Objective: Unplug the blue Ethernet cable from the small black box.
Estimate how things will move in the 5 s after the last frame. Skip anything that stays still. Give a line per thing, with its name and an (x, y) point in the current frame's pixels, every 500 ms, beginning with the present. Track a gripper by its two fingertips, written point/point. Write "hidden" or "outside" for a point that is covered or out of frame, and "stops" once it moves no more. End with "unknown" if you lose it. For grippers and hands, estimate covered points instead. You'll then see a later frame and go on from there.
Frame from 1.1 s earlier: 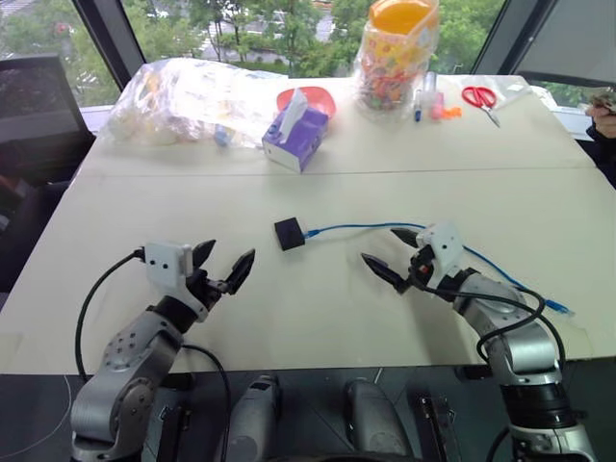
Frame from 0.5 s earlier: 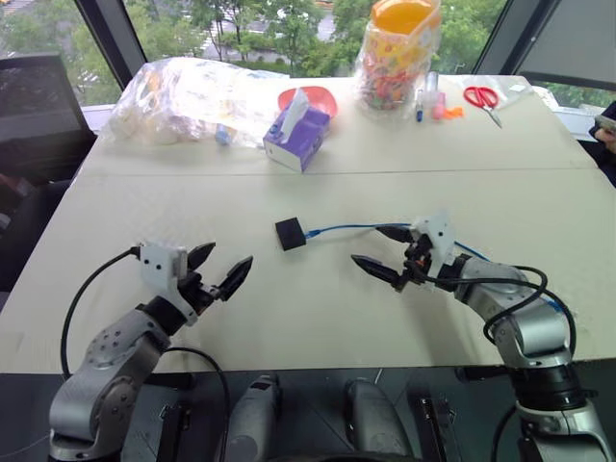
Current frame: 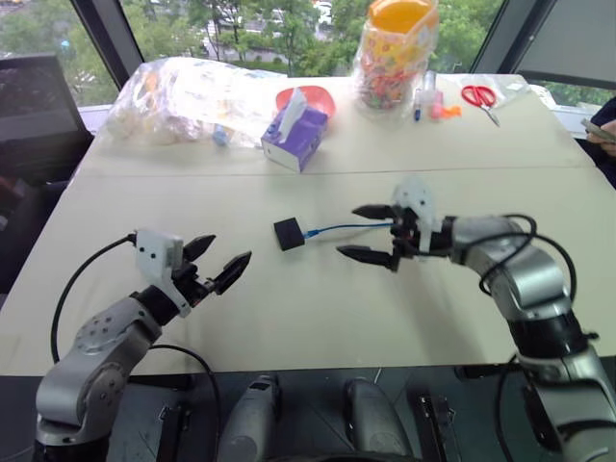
small black box: (289, 234) (286, 234) (284, 235) (286, 215) (291, 188) (282, 192) (276, 207) (271, 217) (267, 222) (265, 222) (264, 219)
blue Ethernet cable: (446, 241) (443, 240) (439, 240) (434, 238) (435, 237) (428, 239) (424, 244) (421, 247) (420, 248) (419, 251) (418, 253)
left gripper: (216, 235)/(252, 251) (212, 227)/(249, 244) (206, 222)/(244, 239) (221, 212)/(254, 229) (247, 199)/(274, 217) (263, 194)/(285, 215) (271, 194)/(287, 215) (271, 209)/(278, 221) (266, 216)/(272, 226) (264, 215)/(270, 225) (263, 212)/(268, 223)
right gripper: (351, 211)/(336, 248) (326, 213)/(317, 241) (308, 226)/(305, 242) (308, 219)/(308, 221) (315, 196)/(315, 191) (308, 200)/(308, 192) (303, 213)/(303, 205) (302, 216)/(300, 218) (305, 197)/(300, 242) (295, 215)/(294, 244) (287, 218)/(286, 236)

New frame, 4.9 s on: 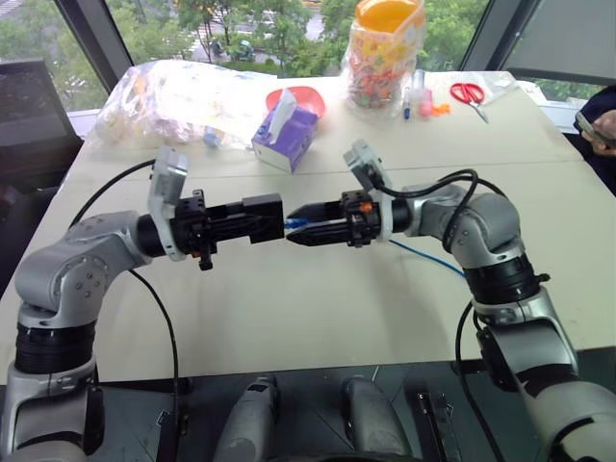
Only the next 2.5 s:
small black box: (264, 218) (263, 219) (260, 226) (265, 226) (281, 214) (289, 213)
blue Ethernet cable: (419, 252) (416, 255) (417, 256) (432, 249) (453, 237) (462, 232)
left gripper: (263, 212)/(269, 222) (262, 213)/(268, 223) (260, 220)/(266, 229) (265, 220)/(271, 230) (281, 209)/(287, 219) (288, 209)/(295, 218)
right gripper: (287, 217)/(286, 237) (288, 224)/(286, 234) (295, 229)/(294, 237) (319, 216)/(317, 223) (347, 197)/(343, 202) (387, 173)/(360, 179)

